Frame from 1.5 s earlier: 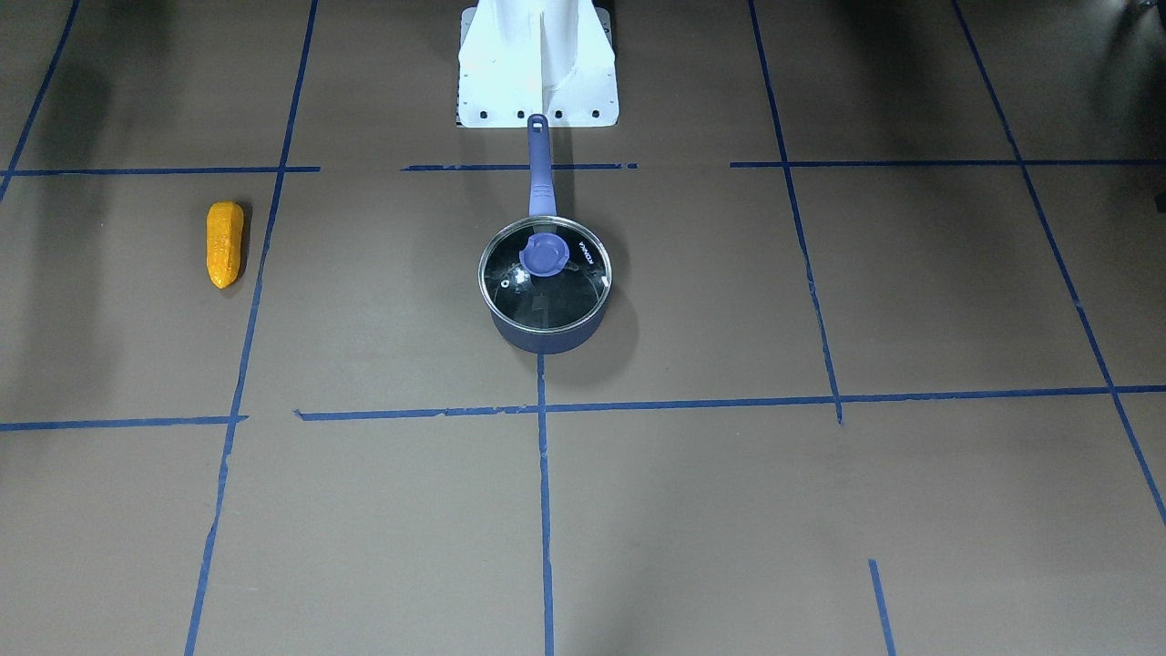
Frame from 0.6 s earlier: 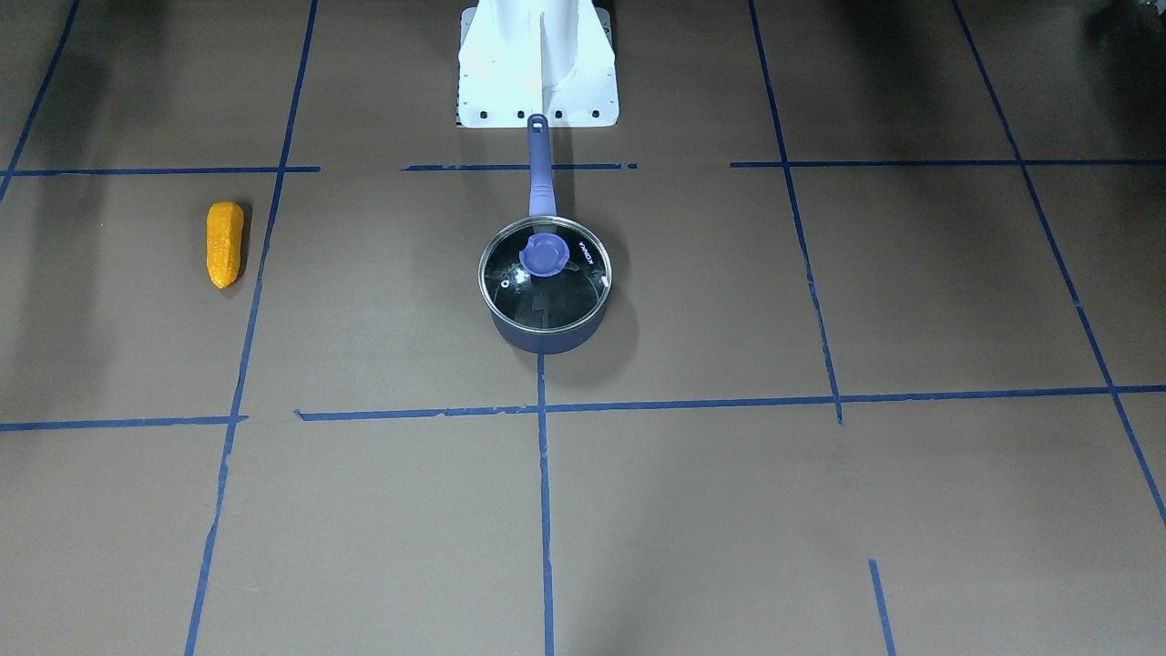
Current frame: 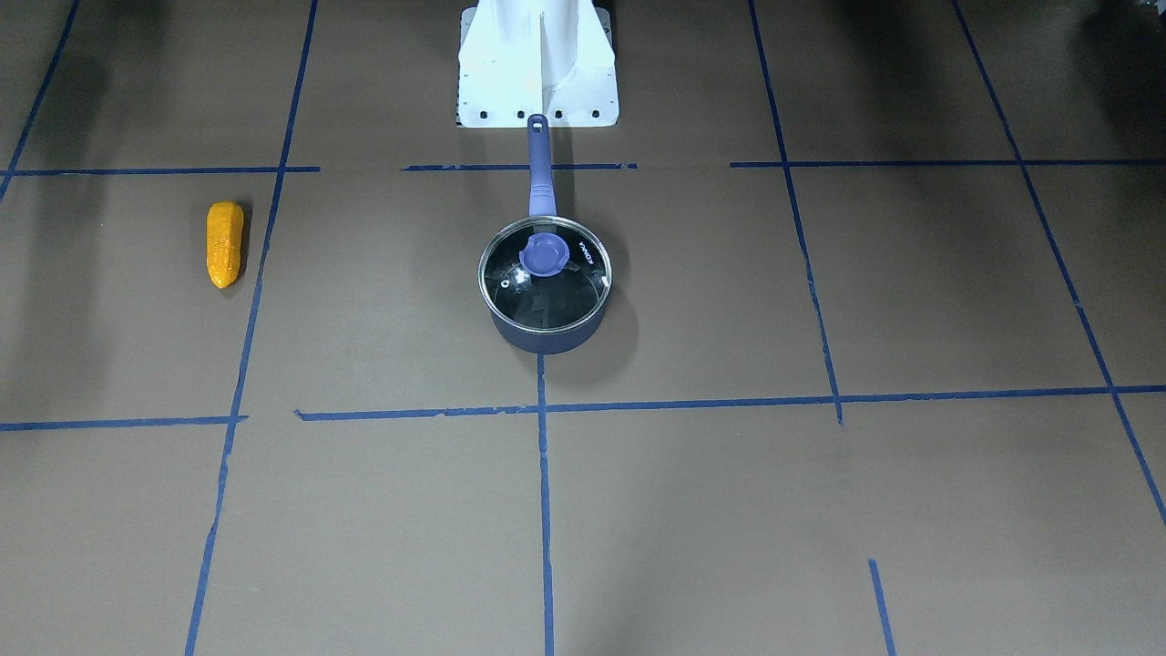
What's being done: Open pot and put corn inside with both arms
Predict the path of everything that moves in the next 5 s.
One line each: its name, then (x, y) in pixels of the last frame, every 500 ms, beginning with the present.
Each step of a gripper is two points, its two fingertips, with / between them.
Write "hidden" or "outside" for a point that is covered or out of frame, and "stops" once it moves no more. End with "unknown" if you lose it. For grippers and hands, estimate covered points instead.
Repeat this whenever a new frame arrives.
glass lid with blue knob: (545, 272) (545, 272) (545, 272) (545, 272) (545, 272) (545, 272) (546, 270) (547, 268) (548, 266) (609, 269) (675, 273)
robot's left gripper: outside outside/(1118, 199) (963, 200)/(893, 188) (704, 210)/(635, 214) (595, 234)/(527, 253) (577, 236)/(513, 260) (572, 250)/(509, 273) (567, 253)/(512, 273) (566, 247)/(518, 260) (707, 231)/(658, 236) (770, 260)/(726, 263)

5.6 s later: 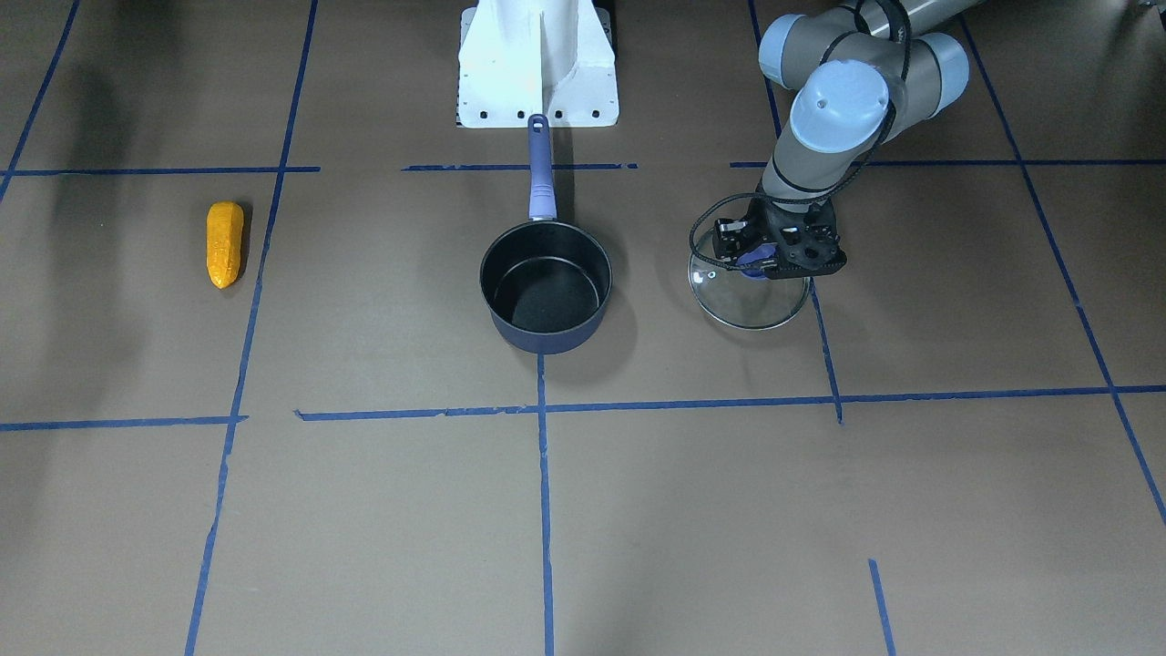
yellow corn cob: (224, 244) (224, 244) (224, 244) (224, 244) (224, 244) (225, 245) (247, 242) (335, 243) (506, 268) (530, 277) (543, 285)
robot's left gripper: (770, 263)/(728, 267) (775, 264)/(733, 269) (802, 249)/(742, 255) (825, 239)/(763, 246) (825, 238)/(763, 246) (822, 237)/(761, 246) (818, 232)/(757, 240) (848, 219)/(785, 226) (860, 214)/(798, 222) (864, 214)/(802, 222) (937, 217)/(870, 217)
robot's right gripper: outside (8, 238)/outside (139, 250)/(73, 260) (252, 257)/(191, 260) (273, 245)/(214, 248) (263, 250)/(222, 251) (273, 243)/(249, 245) (425, 244)/(401, 245) (555, 271)/(530, 268) (567, 269)/(534, 265) (444, 269)/(382, 265)

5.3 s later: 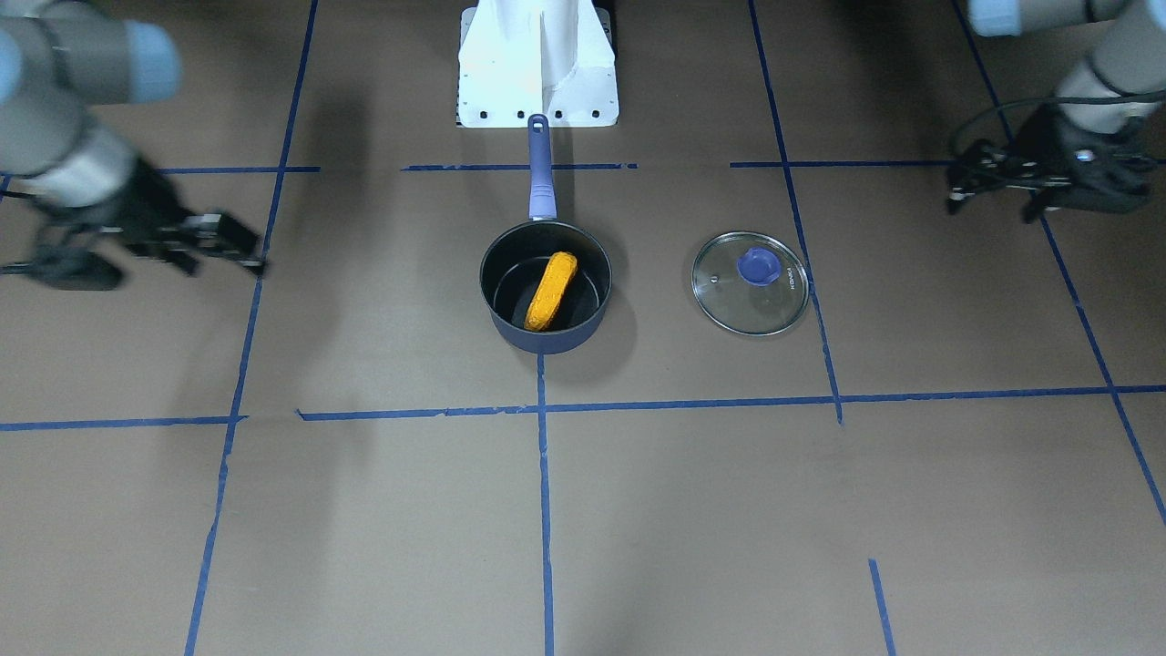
robot's left gripper: (1024, 218)/(955, 210) outside/(1144, 207) outside outside outside stops
robot's right gripper: (259, 276)/(197, 276) outside outside outside outside outside stops

